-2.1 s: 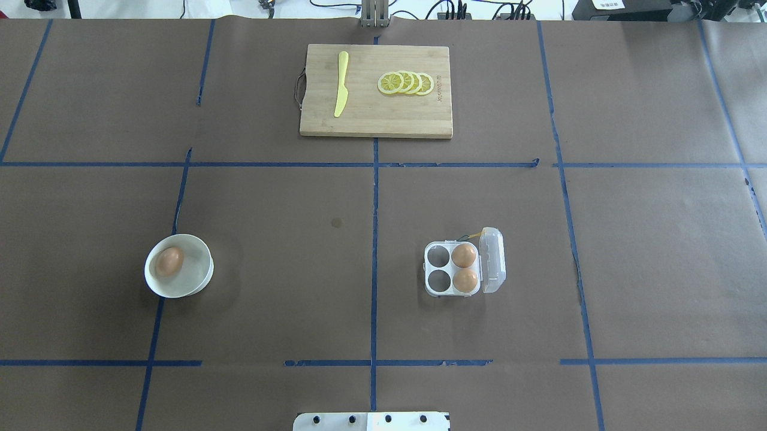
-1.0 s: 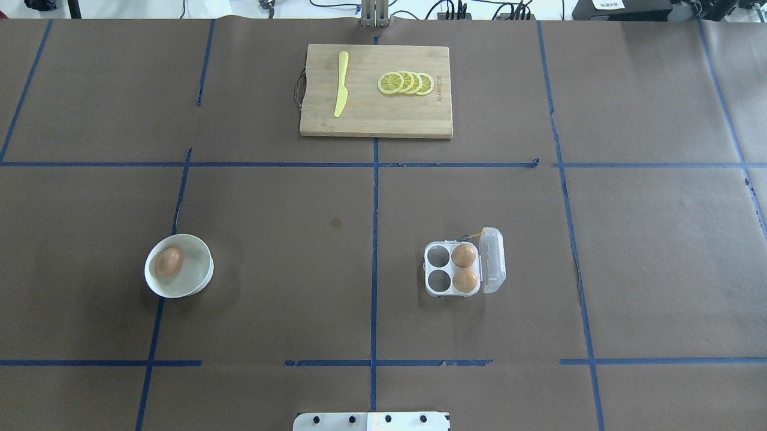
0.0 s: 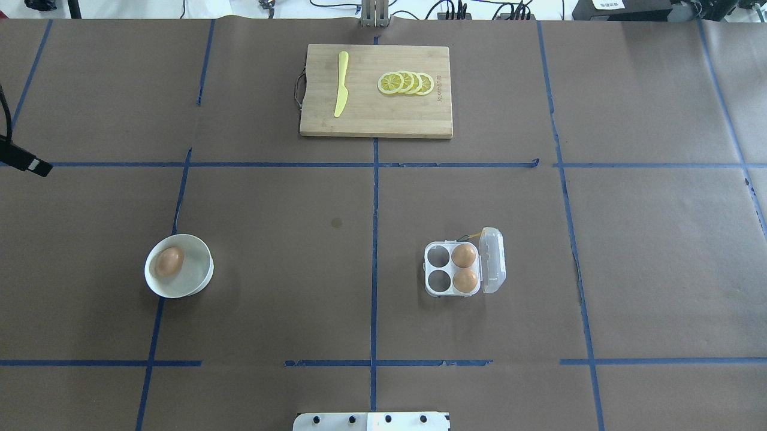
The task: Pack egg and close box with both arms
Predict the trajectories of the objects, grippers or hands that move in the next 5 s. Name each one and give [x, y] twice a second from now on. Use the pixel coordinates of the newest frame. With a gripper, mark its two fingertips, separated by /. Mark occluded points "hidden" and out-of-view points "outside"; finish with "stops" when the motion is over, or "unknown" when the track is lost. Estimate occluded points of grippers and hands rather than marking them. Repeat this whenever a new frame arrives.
robot's left gripper: [17, 152]/[49, 171] [100, 178]/[140, 199] [130, 215]/[173, 234] [149, 249]/[189, 267] [156, 254]/[191, 270] [162, 255]/[192, 269] stops

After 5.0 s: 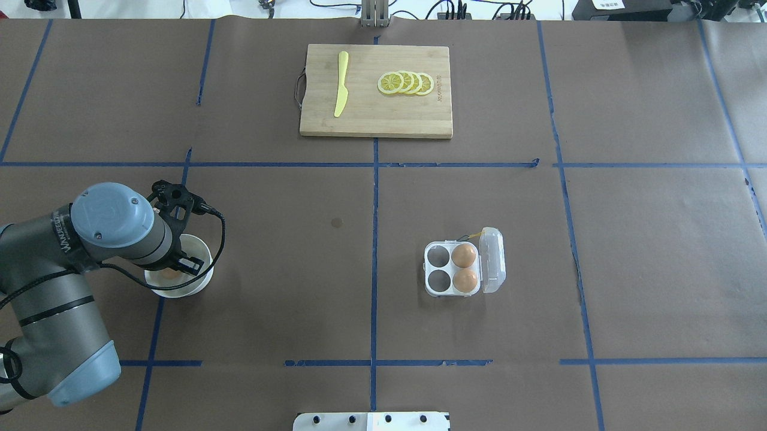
brown egg: [170, 267] [170, 267] [168, 248] [195, 226] [251, 225] [365, 245] [410, 258] [432, 267] [442, 274] stops
robot's left gripper: [164, 257]/[190, 269] [166, 256]/[186, 267] [162, 240]/[184, 250] [190, 216]/[213, 226] [278, 222]/[300, 231] [364, 241]/[386, 249] [412, 260]/[436, 266] [432, 262]/[455, 268] [433, 265]/[456, 272] [431, 266]/[459, 274] [426, 258]/[466, 270]

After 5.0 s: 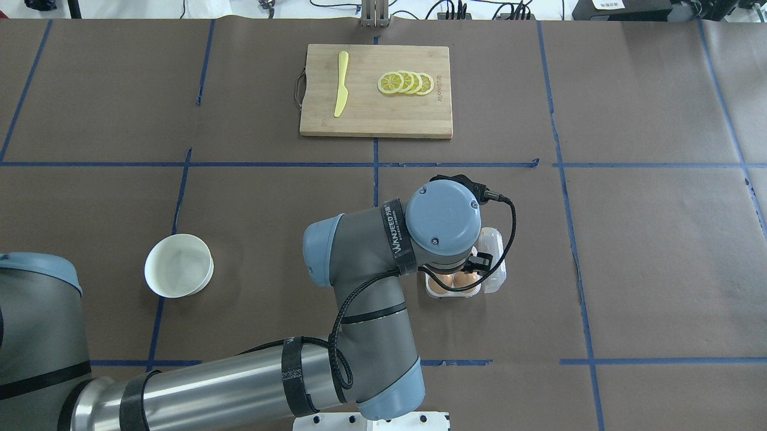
robot's left gripper: [426, 259]/[466, 270] [382, 239]/[422, 250] [300, 192]/[338, 208] [244, 153]/[280, 172] [233, 149]/[270, 168] [227, 143]/[263, 162] [182, 123]/[216, 145] [80, 89]/[114, 118] outside outside outside
robot's right gripper: outside [740, 178]/outside [625, 192]/[659, 196] [545, 222]/[581, 230] [482, 241]/[519, 251] [416, 227]/[458, 240] [443, 223]/[485, 238] [529, 204]/[570, 218] [639, 165]/[680, 174] [766, 144]/outside outside

